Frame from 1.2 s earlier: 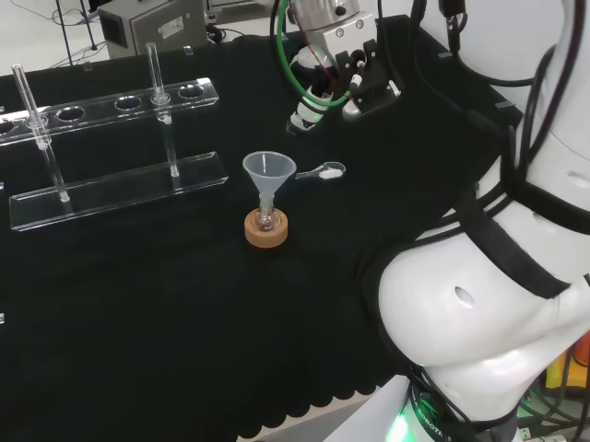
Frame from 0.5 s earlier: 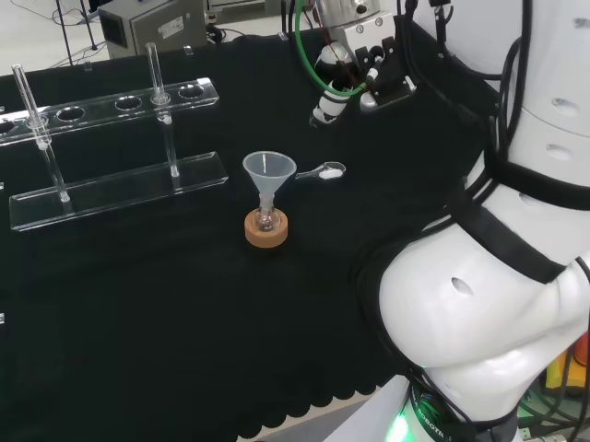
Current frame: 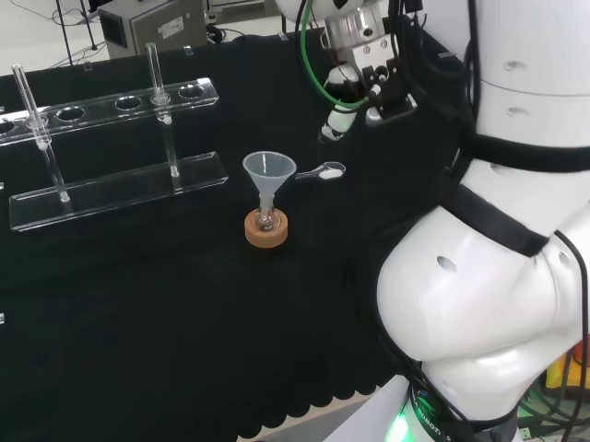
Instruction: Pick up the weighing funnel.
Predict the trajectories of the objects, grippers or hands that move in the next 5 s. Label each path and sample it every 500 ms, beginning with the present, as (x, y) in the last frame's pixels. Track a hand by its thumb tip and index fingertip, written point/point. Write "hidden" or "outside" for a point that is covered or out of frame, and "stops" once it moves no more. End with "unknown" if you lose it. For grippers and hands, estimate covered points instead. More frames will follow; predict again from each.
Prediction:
clear glass weighing funnel with white powder: (323, 171) (323, 171) (323, 171) (323, 171) (323, 171) (323, 171) (323, 171) (322, 171) (321, 171) (323, 164) (328, 149)
white five-fingered robot hand: (323, 140)/(339, 107) (330, 159)/(346, 125) (331, 170)/(347, 136) (333, 177)/(347, 145) (333, 181)/(347, 149) (332, 183)/(345, 152) (331, 185)/(342, 155) (330, 186)/(340, 159) (329, 187)/(337, 163) (331, 180)/(337, 158) (336, 163)/(342, 143)

